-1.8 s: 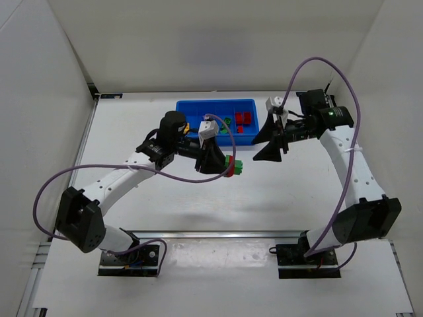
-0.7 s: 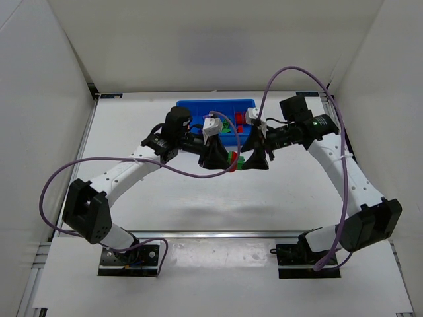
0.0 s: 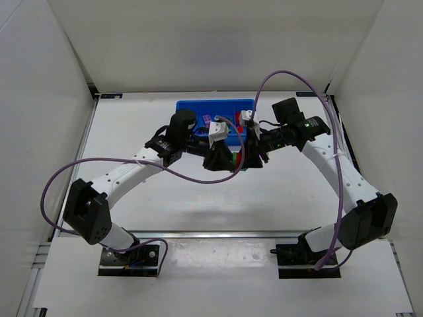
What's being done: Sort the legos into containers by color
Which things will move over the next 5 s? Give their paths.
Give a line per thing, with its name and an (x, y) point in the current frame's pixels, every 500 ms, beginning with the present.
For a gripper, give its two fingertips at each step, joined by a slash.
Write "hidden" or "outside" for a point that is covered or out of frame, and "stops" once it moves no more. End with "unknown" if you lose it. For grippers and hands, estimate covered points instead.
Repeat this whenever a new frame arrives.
narrow green brick: (234, 158) (231, 157) (232, 132) (237, 110) hidden hidden hidden (219, 119) stops
red rounded brick: (239, 161) (240, 162) (253, 161) (266, 158) (268, 153) (265, 146) (256, 142) (247, 137) (239, 135) (233, 135) (229, 137)
small square green brick: (245, 164) (246, 164) (259, 164) (271, 163) (273, 158) (271, 152) (262, 147) (253, 141) (245, 140) (239, 140) (236, 141)
robot's left gripper: (236, 161)/(236, 168) (234, 159)/(234, 167) (219, 137)/(222, 145) (238, 113)/(242, 118) (230, 117)/(235, 120) (217, 116)/(227, 121) (227, 122)/(233, 126) (230, 131)/(228, 137) (229, 136)/(227, 141) (232, 138)/(229, 143) (233, 138)/(231, 142)
robot's right gripper: (236, 167)/(235, 159) (236, 165)/(236, 158) (252, 167)/(253, 161) (263, 160)/(267, 155) (269, 154)/(274, 151) (264, 146)/(268, 145) (259, 143)/(262, 142) (246, 137)/(247, 136) (237, 134)/(237, 133) (233, 133)/(232, 132) (227, 137)/(227, 135)

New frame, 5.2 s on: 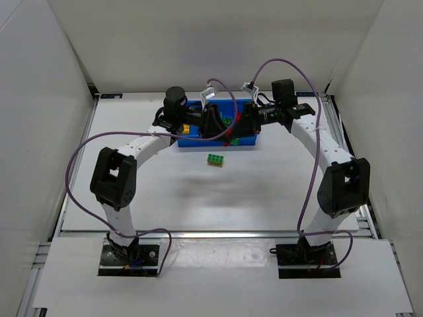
red rounded brick: (228, 137) (226, 140) (227, 160) (249, 235) (246, 235) (246, 235) (246, 235) hidden hidden hidden hidden
small square green brick: (235, 141) (233, 143) (232, 163) (243, 234) hidden hidden hidden hidden hidden hidden hidden
robot's left gripper: (233, 138)/(231, 141) (232, 139)/(230, 143) (229, 141)/(228, 146) (227, 146)/(227, 153) (199, 159)/(204, 170) (189, 155)/(195, 165) (185, 150)/(190, 158) (179, 151)/(184, 157) (177, 149)/(182, 156) (175, 148)/(180, 154) (173, 149)/(178, 153)
robot's right gripper: (227, 136)/(227, 135) (227, 137)/(227, 136) (224, 141)/(224, 137) (226, 148)/(227, 143) (262, 166)/(266, 153) (276, 213)/(268, 199) (265, 232)/(252, 224) (253, 232)/(238, 228) (254, 232)/(239, 228) (254, 234)/(240, 231) (254, 235)/(240, 233)

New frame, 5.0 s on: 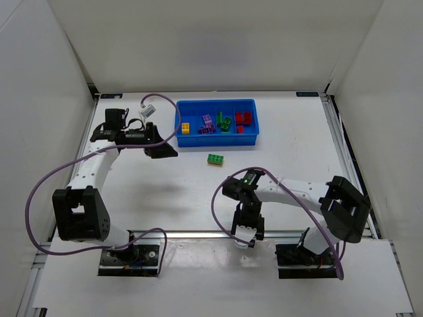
red rounded brick: hidden hidden (244, 234) (224, 214) (222, 164) (219, 138) (216, 135) (214, 135) (212, 137) (211, 138) (220, 133)
small square green brick: hidden hidden hidden hidden (221, 154) (217, 144) (213, 141) (212, 141) (210, 142) (208, 143) (213, 157)
robot's left gripper: (173, 149)/(178, 153) (170, 148)/(174, 151) (170, 149)/(174, 151) (170, 152)/(174, 156) (169, 149)/(176, 159) (179, 152)/(185, 174) (196, 141)/(200, 160) (208, 137)/(211, 153) (212, 139)/(213, 152) (213, 142)/(214, 149) (219, 155)/(219, 163)
robot's right gripper: (253, 235)/(239, 233) (250, 233)/(238, 230) (248, 232)/(240, 230) (234, 218)/(227, 213) (223, 163)/(224, 160) (222, 140)/(222, 143) (219, 135)/(219, 140) (216, 137)/(217, 143) (214, 139)/(215, 144) (213, 139)/(214, 145) (221, 133)/(221, 139)

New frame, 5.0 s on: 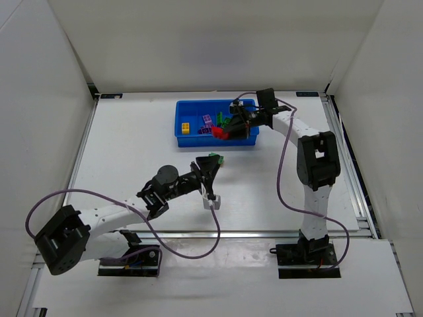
red rounded brick: (220, 133) (235, 115) (249, 120) (251, 125) (243, 129) (243, 129) (243, 129) (243, 129) hidden hidden hidden
small square green brick: (213, 157) (214, 144) hidden hidden hidden hidden hidden (229, 127) hidden hidden hidden
robot's left gripper: (220, 157)/(220, 164) (217, 140)/(220, 149) (214, 115)/(221, 123) (210, 112)/(217, 118) (212, 105)/(219, 109) (221, 113)/(227, 115) (220, 115)/(231, 119) (211, 97)/(226, 101) (146, 93)/(161, 90) (139, 110)/(154, 108) (140, 113)/(155, 110)
robot's right gripper: (222, 132)/(222, 138) (236, 117)/(239, 120) (252, 127)/(258, 127) (246, 127)/(253, 127) (243, 127)/(256, 126) (258, 120)/(272, 117) (263, 128)/(277, 126) (250, 145)/(258, 137) (214, 164)/(216, 153) (211, 167)/(215, 157) (213, 164)/(218, 155)

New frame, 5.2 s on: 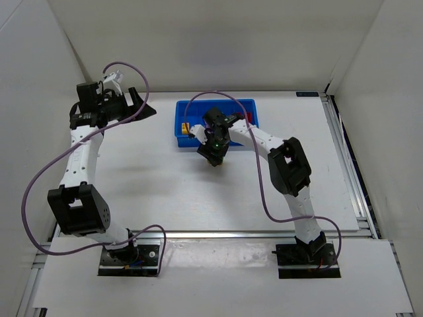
wide green brick: hidden hidden hidden hidden (218, 129) (215, 129) (208, 136) (204, 139) (204, 140) (204, 140) (209, 138)
yellow black-striped brick: (215, 162) (215, 162) (215, 162) (215, 144) (215, 132) (212, 132) (205, 139) (201, 140) (201, 142) (202, 143) (201, 147)
robot's left gripper: (141, 114)/(155, 111) (141, 114)/(155, 110) (141, 114)/(155, 111) (149, 120)/(161, 118) (172, 149)/(181, 162) (180, 152)/(186, 174) (194, 146)/(198, 162) (199, 141)/(203, 157) (199, 139)/(202, 151) stops
robot's right gripper: (214, 165)/(218, 156) (214, 164)/(218, 153) (215, 165)/(218, 157) (214, 164)/(216, 159) (225, 120)/(226, 121) (210, 132)/(210, 135) (204, 138)/(204, 143) (199, 140)/(199, 145) (200, 140)/(200, 145) stops

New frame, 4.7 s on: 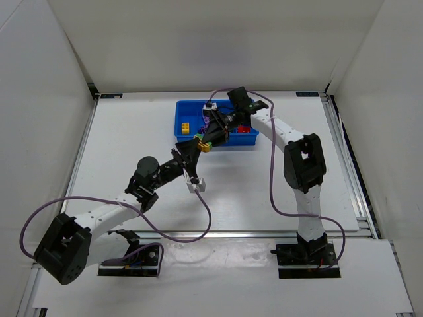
wide green brick: (204, 141) (211, 136) (220, 132) (236, 121) (240, 114) (239, 112) (234, 114) (225, 118) (223, 121) stops
yellow black-striped brick: (202, 143) (200, 149) (198, 142) (192, 97) (185, 113) (184, 118) (184, 128) stops
robot's left gripper: (199, 139)/(202, 147) (198, 146)/(200, 153) (196, 138)/(199, 146) (184, 96)/(192, 101) (179, 118)/(186, 118) (178, 119)/(189, 118) (172, 111)/(190, 111) (153, 108)/(174, 108) (147, 114)/(167, 113) (143, 121)/(163, 119) (125, 147)/(144, 144)
robot's right gripper: (201, 143)/(201, 148) (205, 140)/(205, 145) (218, 133)/(218, 138) (233, 125)/(236, 126) (237, 120)/(242, 119) (235, 116)/(241, 115) (231, 116)/(237, 115) (220, 123)/(225, 121) (220, 124)/(230, 121) (217, 117)/(232, 111) (285, 139)/(303, 136)

